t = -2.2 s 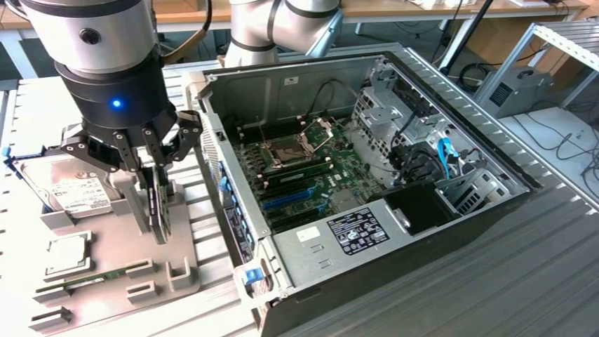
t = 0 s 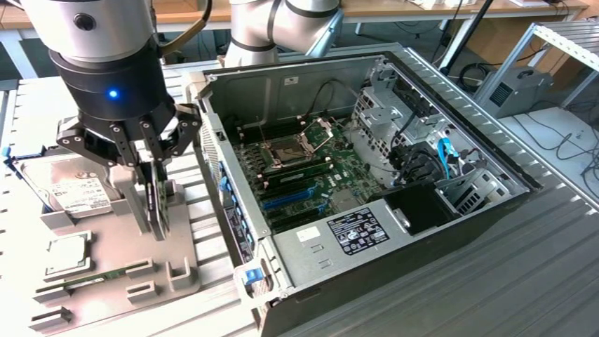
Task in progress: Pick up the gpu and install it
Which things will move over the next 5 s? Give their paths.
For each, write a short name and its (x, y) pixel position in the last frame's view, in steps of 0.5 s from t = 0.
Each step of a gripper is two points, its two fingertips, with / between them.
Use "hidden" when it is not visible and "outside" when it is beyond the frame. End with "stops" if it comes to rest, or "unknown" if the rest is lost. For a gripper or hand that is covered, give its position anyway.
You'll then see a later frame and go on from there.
graphics card: (156, 193) (156, 191) (155, 190) (155, 189) (155, 188) (153, 183) (151, 176) (148, 169) (146, 163) stops
gripper: (162, 176)/(148, 179) (162, 175)/(147, 178) (161, 174)/(147, 177) (161, 172)/(146, 175) (160, 171)/(146, 174) (159, 167)/(144, 170) (157, 161)/(142, 164) (156, 155)/(140, 158) (153, 147)/(137, 150) stops

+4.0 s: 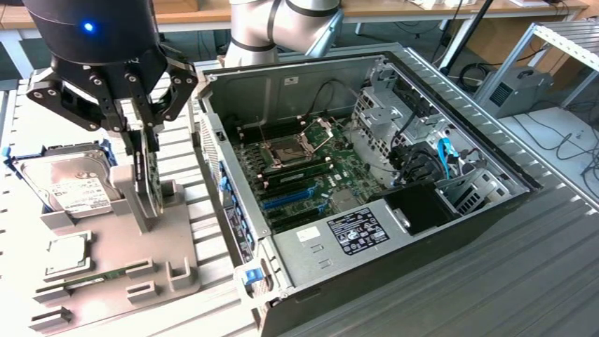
graphics card: (146, 163) (145, 161) (144, 159) (144, 157) (143, 155) (142, 153) (142, 152) (141, 150) stops
gripper: (153, 147)/(137, 150) (153, 145)/(136, 148) (152, 143)/(135, 146) (151, 141)/(135, 144) (151, 139)/(134, 142) (150, 137)/(133, 139) (150, 135)/(133, 138) (149, 134)/(132, 136) stops

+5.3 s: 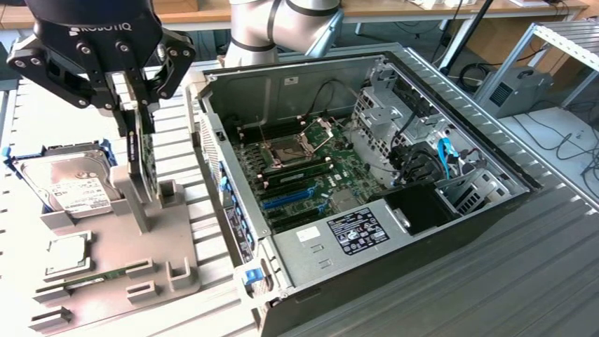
graphics card: (140, 146) (145, 144) (149, 143) (153, 142) (155, 141) (158, 141) (161, 140) (165, 138) (169, 137) (174, 136) (179, 135)
gripper: (149, 129)/(131, 131) (152, 128)/(135, 131) (156, 127)/(139, 130) (159, 127)/(142, 129) (162, 126)/(145, 129) (165, 126)/(148, 128) (168, 125)/(151, 128) (171, 125)/(155, 127) (175, 124)/(159, 126) (180, 123)/(164, 125) (184, 122)/(168, 125)

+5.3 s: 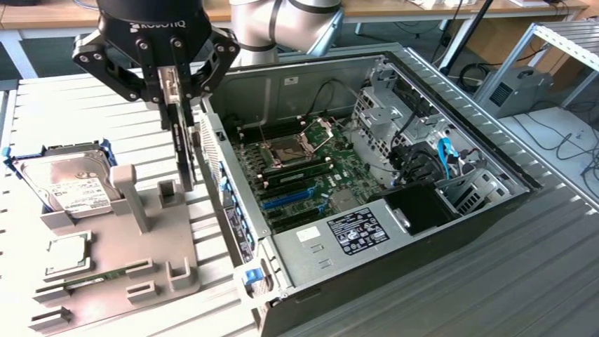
graphics card: (182, 135) (187, 134) (192, 133) (197, 132) (201, 131) (206, 130) (210, 129) (215, 128) (219, 127) (223, 126) (226, 125)
gripper: (187, 122)/(171, 124) (192, 121)/(176, 123) (196, 120)/(181, 122) (202, 119)/(187, 121) (207, 118)/(191, 120) (211, 117)/(195, 120) (215, 117)/(200, 119) (219, 116)/(204, 118) (222, 115)/(208, 117) (226, 115)/(212, 117) (230, 114)/(216, 116)

